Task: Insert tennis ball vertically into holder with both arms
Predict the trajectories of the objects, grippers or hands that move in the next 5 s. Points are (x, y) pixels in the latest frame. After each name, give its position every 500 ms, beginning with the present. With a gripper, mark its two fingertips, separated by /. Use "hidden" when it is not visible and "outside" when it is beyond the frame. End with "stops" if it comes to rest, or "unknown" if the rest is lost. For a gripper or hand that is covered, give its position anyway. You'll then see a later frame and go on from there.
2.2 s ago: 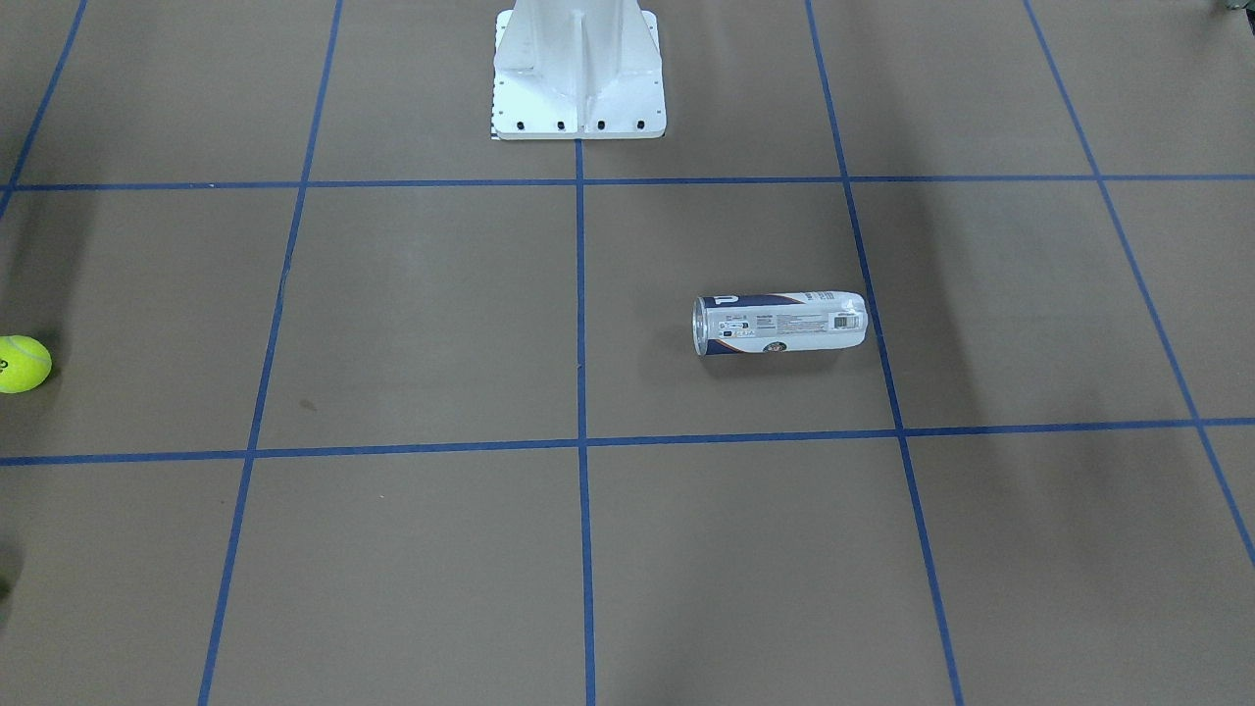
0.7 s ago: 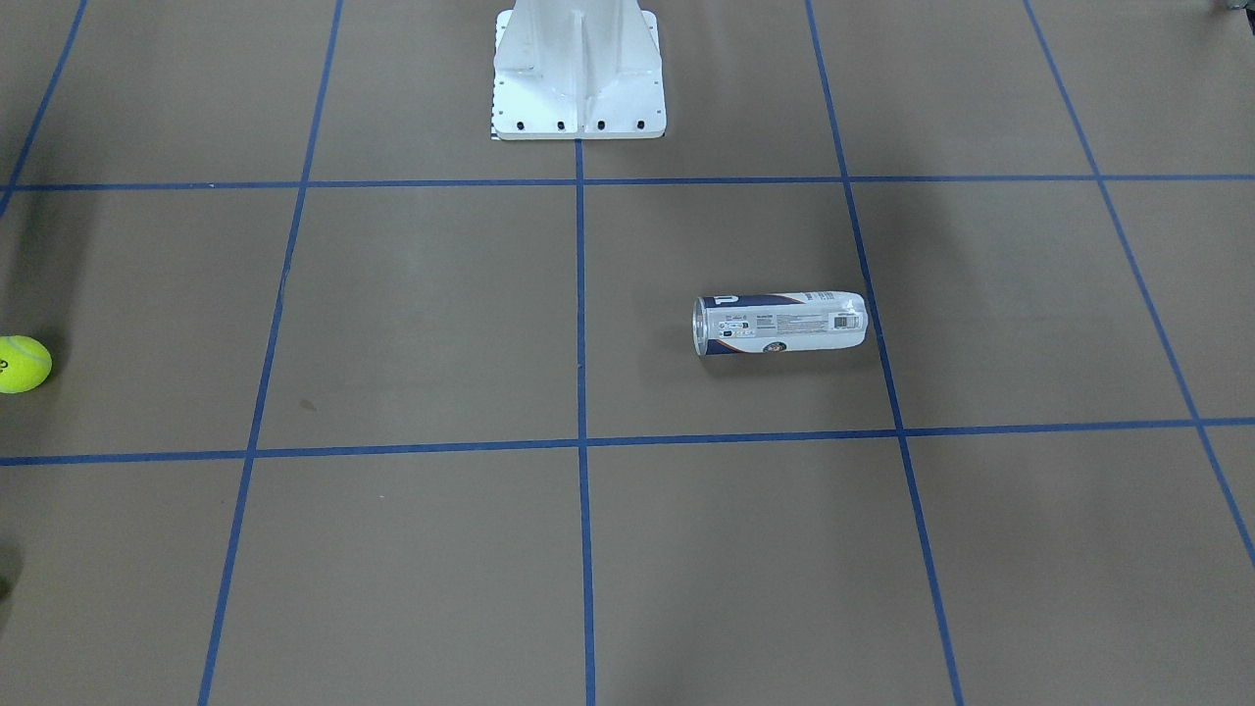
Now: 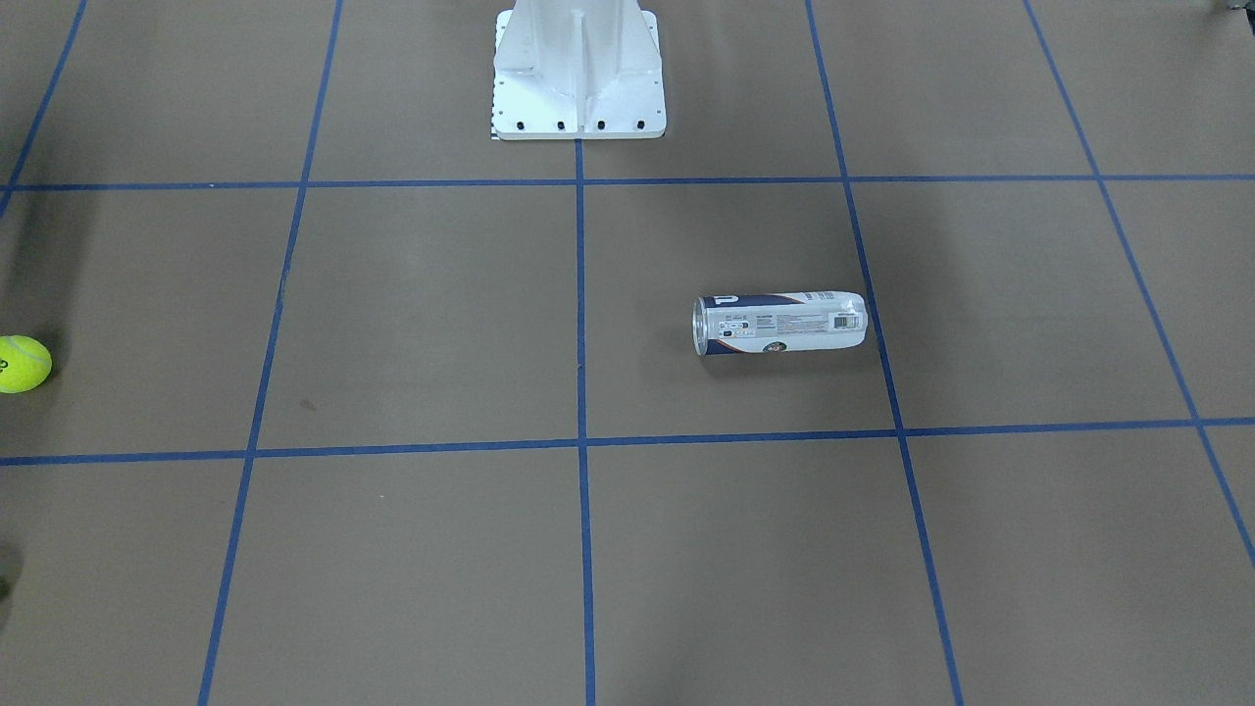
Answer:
robot's left gripper: outside (1223, 401)/(1132, 347) (994, 416)/(930, 342) (825, 377)/(793, 307) (766, 361)/(745, 298) (758, 328)/(743, 265) (738, 330)/(730, 271) (731, 350)/(724, 295) (723, 345)/(714, 291) (717, 342)/(706, 287) (709, 359)/(700, 306)

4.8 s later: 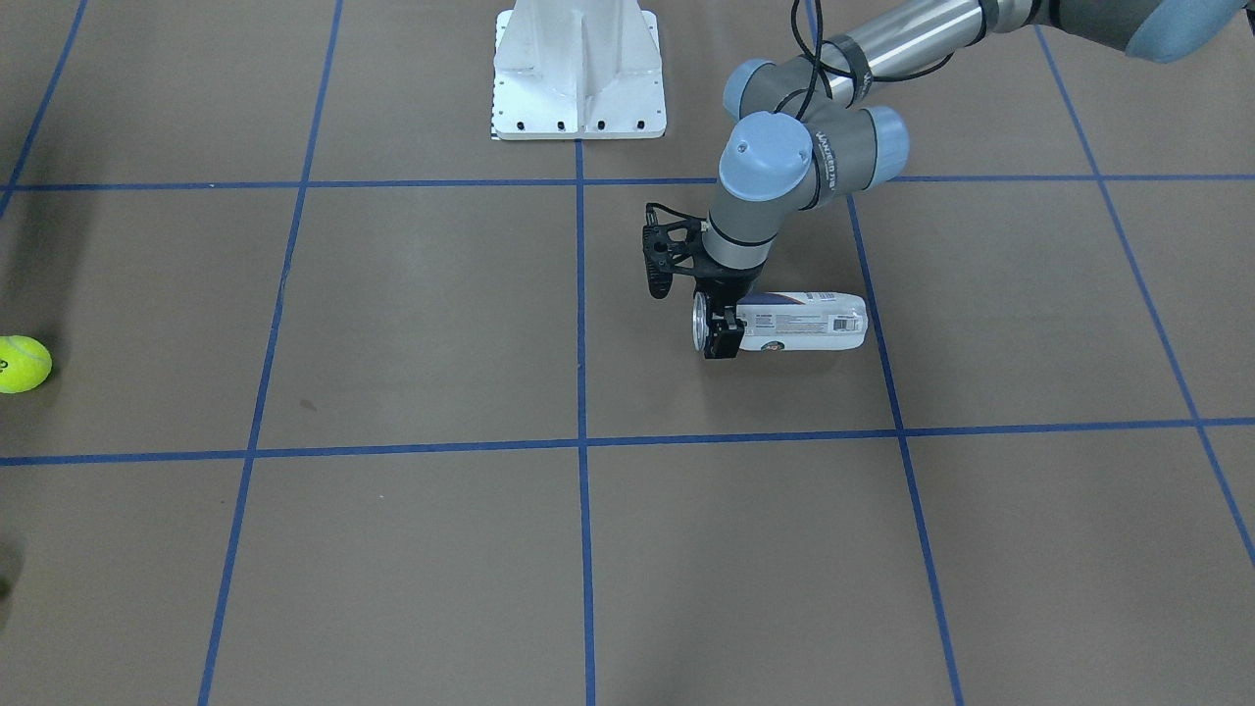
white and navy tennis ball can: (780, 324) (758, 307) (736, 290) (714, 273) (652, 273) (589, 274) (562, 288) (574, 314) stops
robot's left gripper: (712, 355)/(702, 301) (707, 359)/(699, 310) (695, 346)/(688, 302) (640, 303)/(627, 257) (565, 259)/(544, 205) (522, 268)/(492, 204) (553, 314)/(515, 251) (572, 345)/(532, 288) (571, 349)/(534, 294) (569, 347)/(532, 292) (571, 342)/(531, 282)

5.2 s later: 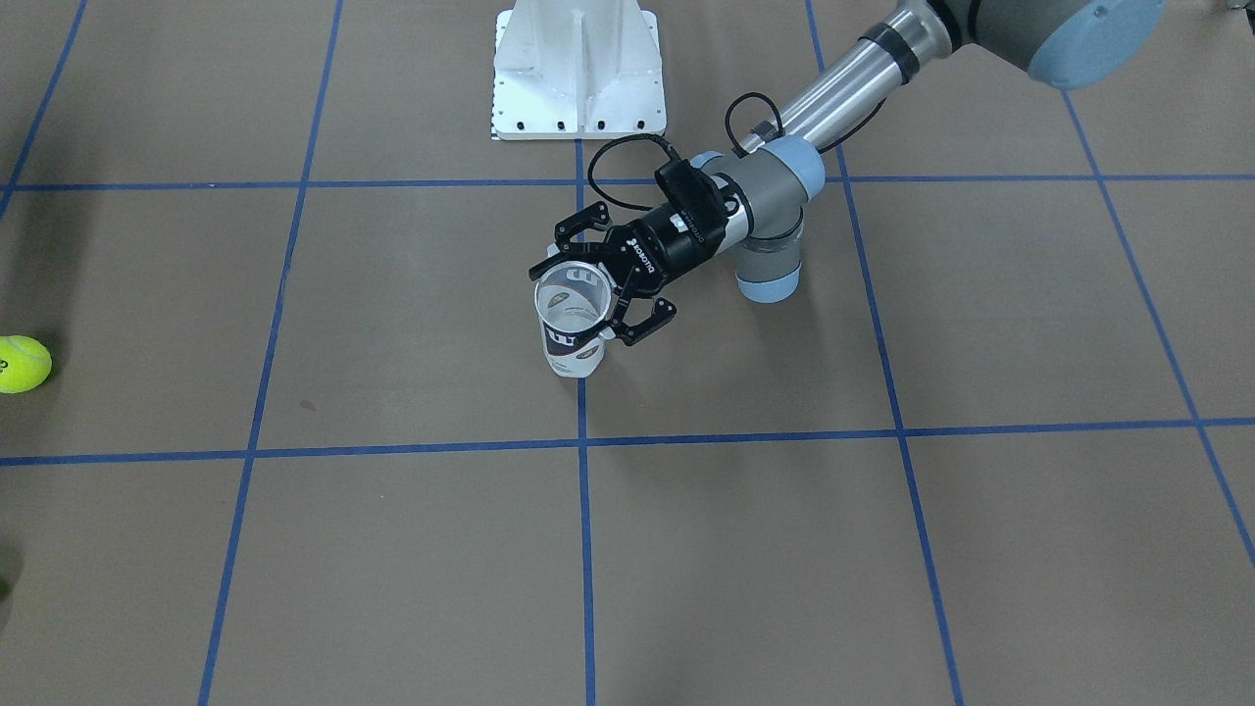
yellow tennis ball with block lettering: (20, 363) (20, 363) (20, 363) (20, 363) (20, 363) (20, 363) (20, 363) (20, 363) (22, 363) (28, 364) (67, 362)
robot's right gripper: outside outside outside outside outside outside (24, 346)/outside (43, 354)/outside (66, 352)/outside (65, 357)/(14, 363) (94, 366)/(43, 376)

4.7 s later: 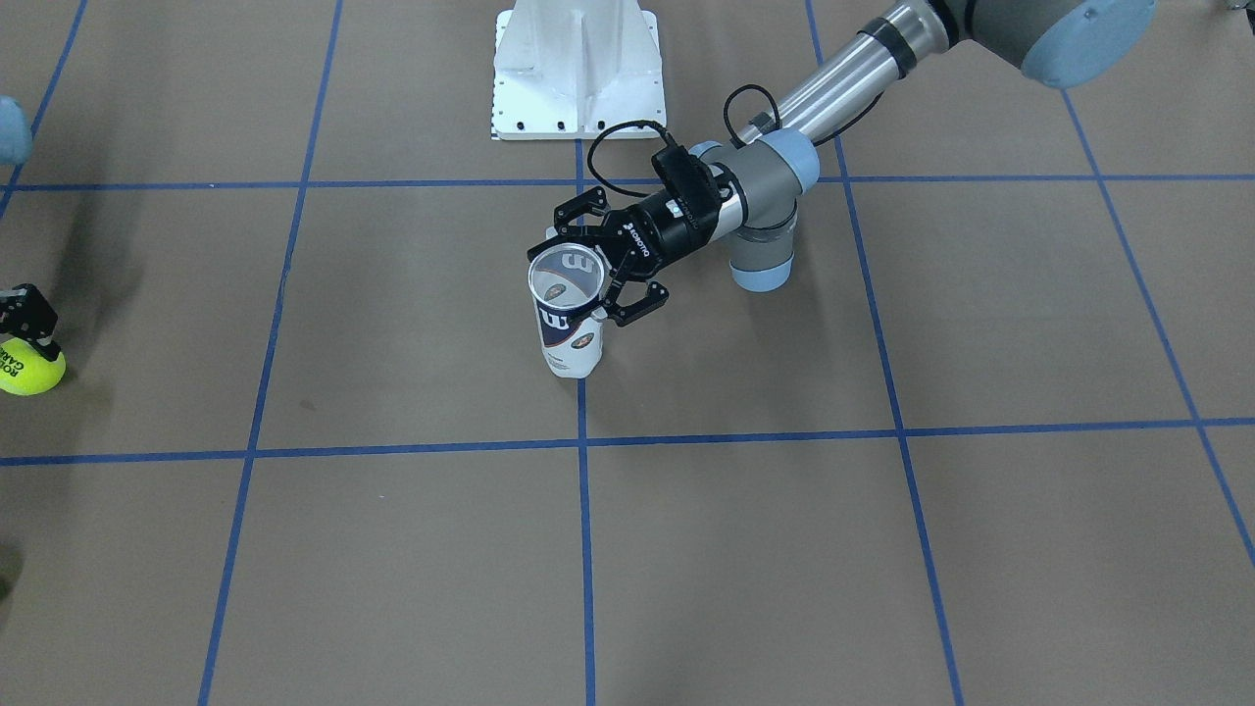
yellow tennis ball with block lettering: (29, 365) (88, 361) (176, 342) (319, 293) (426, 261) (481, 252) (537, 242) (558, 264) (563, 301) (566, 331) (565, 330)
robot's right gripper: (72, 357)/(21, 365) (116, 370)/(64, 381) (214, 338)/(159, 341) (354, 294)/(297, 293) (485, 245)/(426, 241) (563, 243)/(504, 234) (581, 242)/(523, 233) (600, 241)/(517, 228) (601, 239)/(517, 227) (601, 238)/(516, 226) (567, 247)/(481, 236)

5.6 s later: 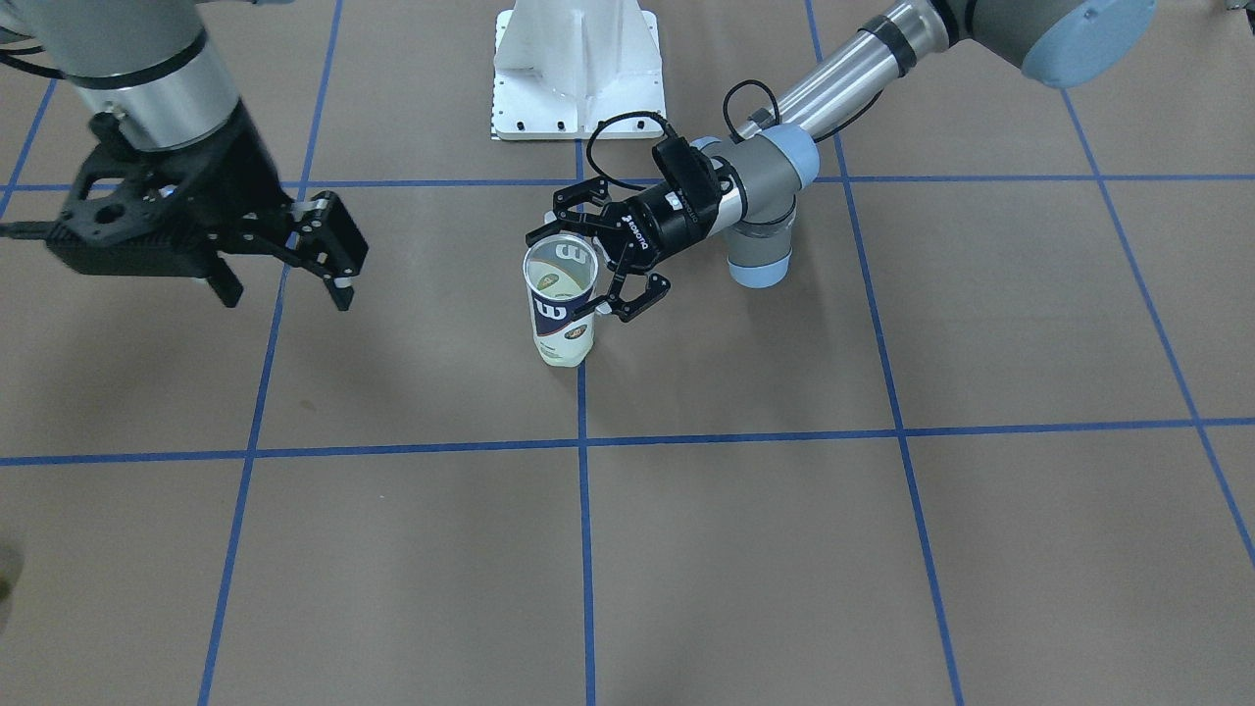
robot's right gripper: (355, 305)/(257, 302) (201, 333)/(93, 338) (65, 419)/outside outside outside outside outside (14, 569)/outside (31, 568)/outside (32, 573)/outside (52, 576)/outside

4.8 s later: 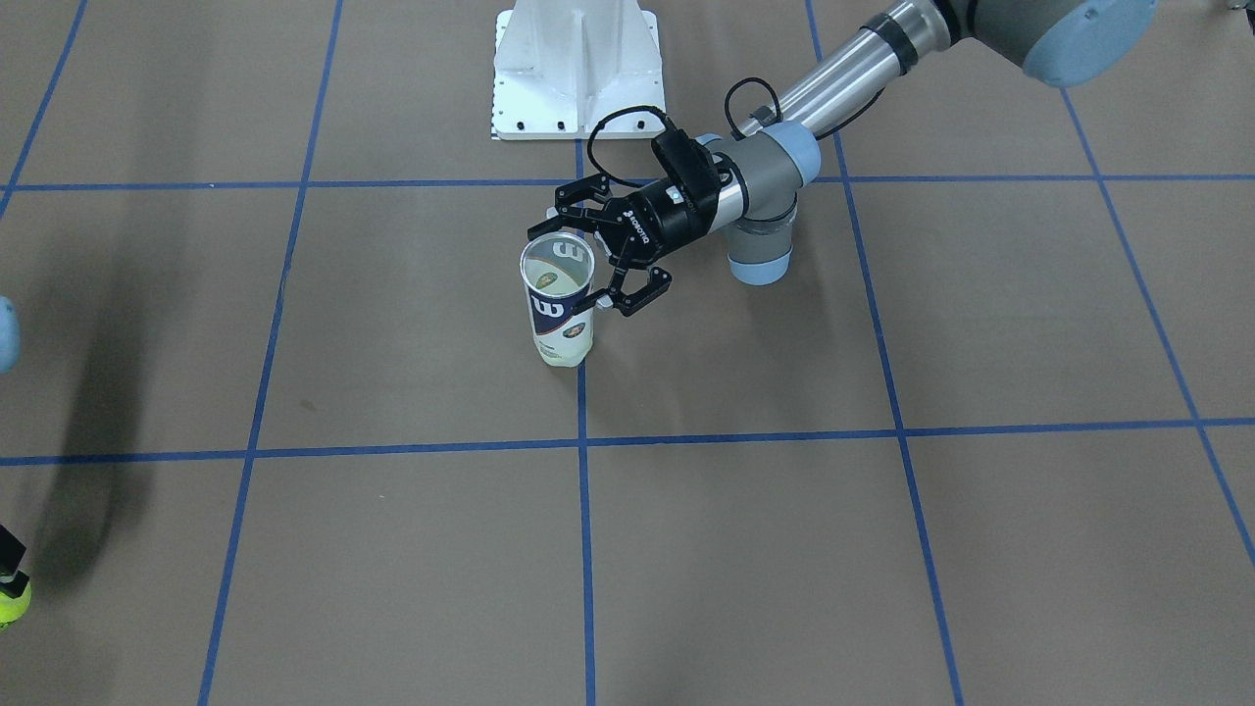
yellow tennis ball with script logo: (2, 594) (29, 534) (56, 473) (101, 414) (200, 359) (289, 313) (384, 264) (457, 228) (506, 217) (528, 248) (549, 278)
robot's right gripper: (40, 581)/outside (71, 551)/(8, 557) (99, 503)/(35, 509) (157, 395)/(91, 399) (263, 343)/(200, 346) (330, 312)/(269, 315) (427, 267)/(366, 268) (494, 228)/(434, 228) (542, 213)/(483, 208) (569, 224)/(511, 218) (588, 220)/(504, 212)

